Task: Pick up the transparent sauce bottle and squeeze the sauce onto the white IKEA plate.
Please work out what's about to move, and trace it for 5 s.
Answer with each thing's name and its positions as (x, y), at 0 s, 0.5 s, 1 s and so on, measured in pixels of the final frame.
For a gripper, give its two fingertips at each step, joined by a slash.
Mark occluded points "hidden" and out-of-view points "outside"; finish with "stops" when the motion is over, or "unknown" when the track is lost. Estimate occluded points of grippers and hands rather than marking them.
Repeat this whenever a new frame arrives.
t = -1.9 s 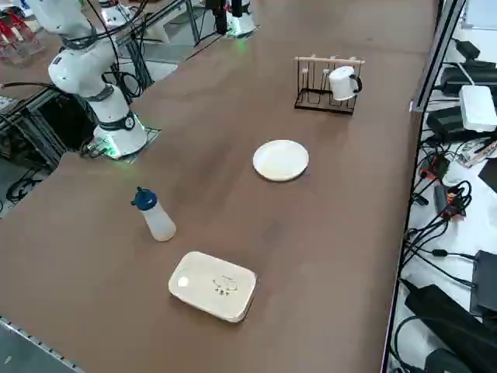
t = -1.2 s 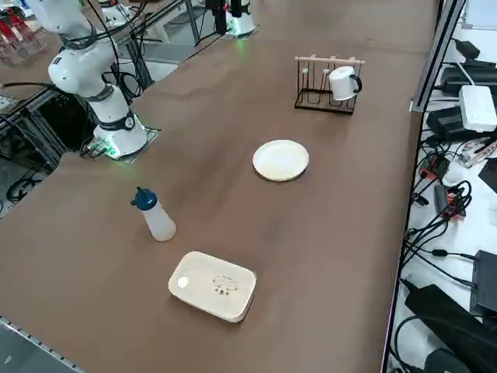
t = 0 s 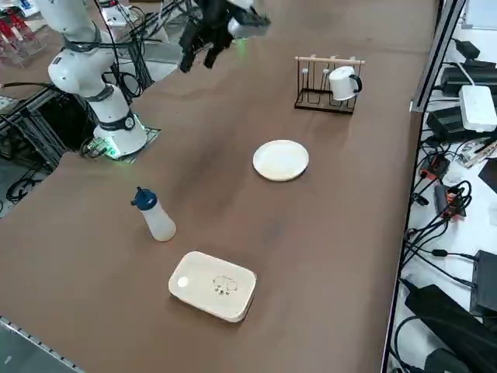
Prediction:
transparent sauce bottle with blue cap: (155, 215) (155, 215) (155, 215) (155, 215) (155, 215) (155, 215) (154, 215) (153, 215) (152, 215) (167, 203) (197, 177)
gripper: (184, 72)/(207, 69) (193, 97)/(214, 106) (189, 110)/(209, 134) (181, 132)/(196, 161) (173, 153)/(186, 180) (170, 174)/(180, 199) (158, 191)/(167, 214) (145, 198)/(154, 220) (138, 205)/(146, 226) (138, 210)/(144, 224) (161, 201)/(167, 211)

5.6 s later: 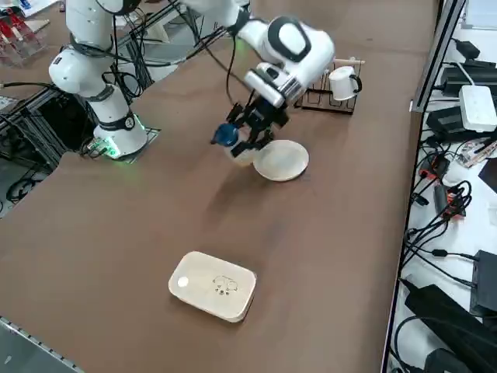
transparent sauce bottle with blue cap: (235, 145) (249, 131) (263, 117) (268, 111) (264, 113) (260, 116) (263, 118) (266, 120) (262, 128) (254, 131) (245, 130)
gripper: (222, 146)/(232, 155) (248, 124)/(259, 132) (257, 116)/(268, 123) (257, 119)/(267, 123) (256, 121)/(265, 123) (254, 125)/(262, 125) (257, 124)/(265, 124) (260, 131)/(269, 130) (257, 139)/(266, 138) (245, 140)/(254, 139) (237, 138)/(246, 137)

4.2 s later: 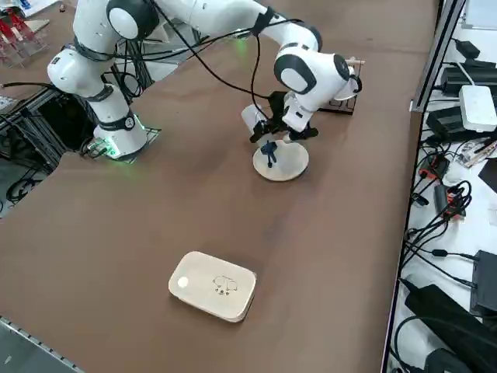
transparent sauce bottle with blue cap: (259, 132) (250, 131) (245, 127) (246, 122) (254, 121) (261, 120) (266, 122) (269, 126) (273, 129) (273, 131) (265, 137)
gripper: (253, 140)/(262, 139) (239, 139)/(248, 139) (237, 136)/(246, 135) (239, 131)/(247, 130) (243, 129)/(250, 128) (255, 130)/(262, 129) (264, 132)/(271, 130) (262, 131)/(271, 133) (262, 133)/(271, 137) (264, 135)/(273, 141) (256, 137)/(265, 145)

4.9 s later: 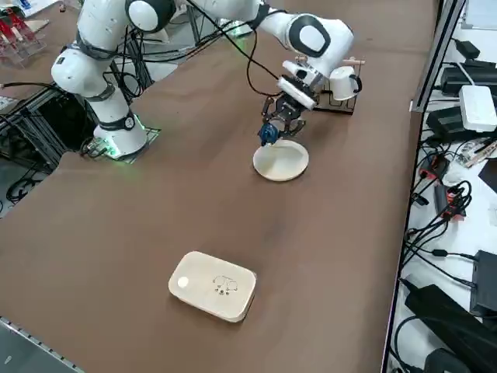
transparent sauce bottle with blue cap: (273, 131) (241, 152) (210, 173) (187, 193) (163, 212) (151, 222) stops
gripper: (260, 137)/(270, 144) (236, 139)/(244, 148) (197, 172)/(203, 183) (152, 214)/(158, 225) (137, 219)/(142, 229) (137, 220)/(142, 230) (138, 212)/(150, 233) (154, 198)/(168, 219) (198, 161)/(216, 182) (223, 145)/(246, 163) (243, 119)/(269, 128)

